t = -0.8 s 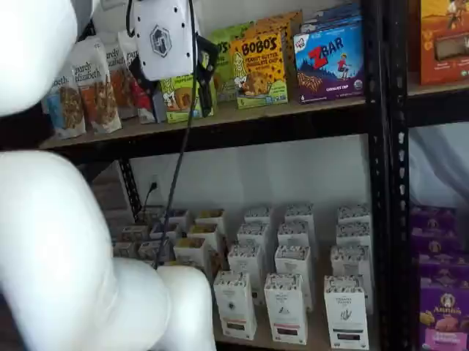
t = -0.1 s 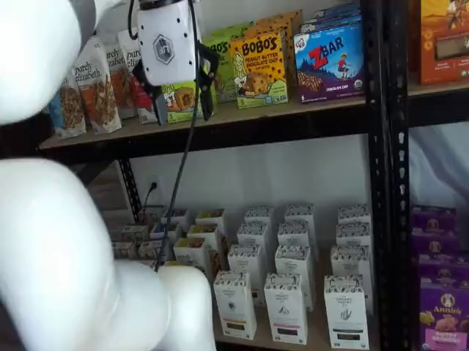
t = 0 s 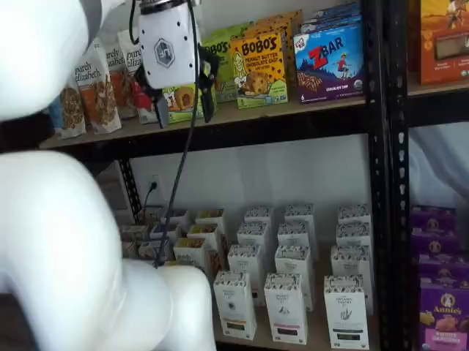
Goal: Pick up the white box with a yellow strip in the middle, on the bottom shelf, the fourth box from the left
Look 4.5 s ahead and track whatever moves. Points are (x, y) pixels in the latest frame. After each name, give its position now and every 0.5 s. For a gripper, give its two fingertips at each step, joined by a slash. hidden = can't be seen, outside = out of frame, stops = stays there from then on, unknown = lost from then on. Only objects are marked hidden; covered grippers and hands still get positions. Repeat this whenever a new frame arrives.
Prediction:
gripper: (165, 116)/(207, 111) (167, 129)/(205, 124) (166, 151)/(202, 147) (167, 173)/(200, 168) (168, 195)/(199, 192) (172, 206)/(202, 204) (180, 216)/(208, 213) (185, 228)/(212, 227) (192, 240)/(217, 238) (196, 249)/(221, 248)

